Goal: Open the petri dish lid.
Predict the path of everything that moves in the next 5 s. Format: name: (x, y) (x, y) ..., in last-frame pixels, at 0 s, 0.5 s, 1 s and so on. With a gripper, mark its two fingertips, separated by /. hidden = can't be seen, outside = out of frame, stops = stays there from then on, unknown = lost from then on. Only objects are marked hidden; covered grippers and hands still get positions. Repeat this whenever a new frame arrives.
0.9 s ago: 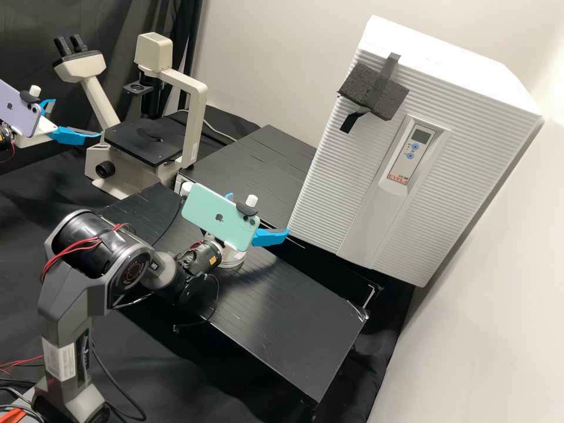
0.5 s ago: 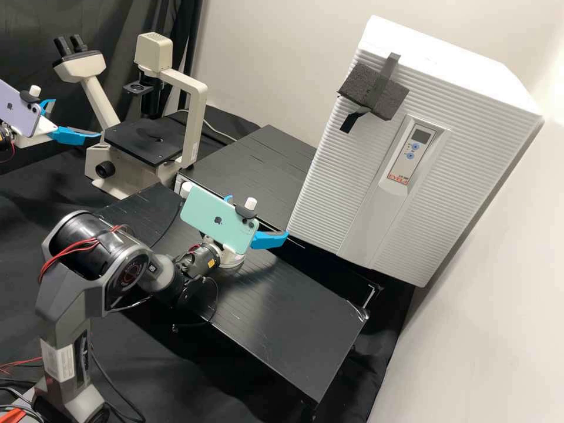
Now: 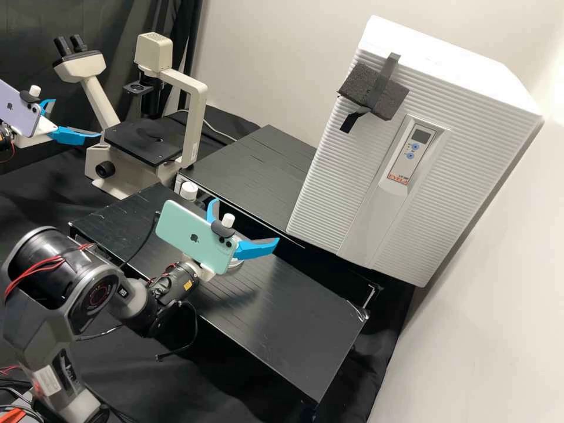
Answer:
clear petri dish lid: (227, 249) (227, 249) (227, 249) (227, 249) (226, 248) (225, 247) (234, 251) (242, 255) (253, 265) (261, 274) (266, 279)
robot's right gripper: (273, 245)/(213, 204) (261, 255)/(201, 215) (256, 260)/(196, 221) (255, 258)/(207, 226) (254, 257)/(206, 226) (252, 254)/(203, 225) (252, 252)/(203, 223) (261, 261)/(213, 225) (281, 290)/(239, 245) (289, 302)/(250, 254) (290, 306)/(241, 248)

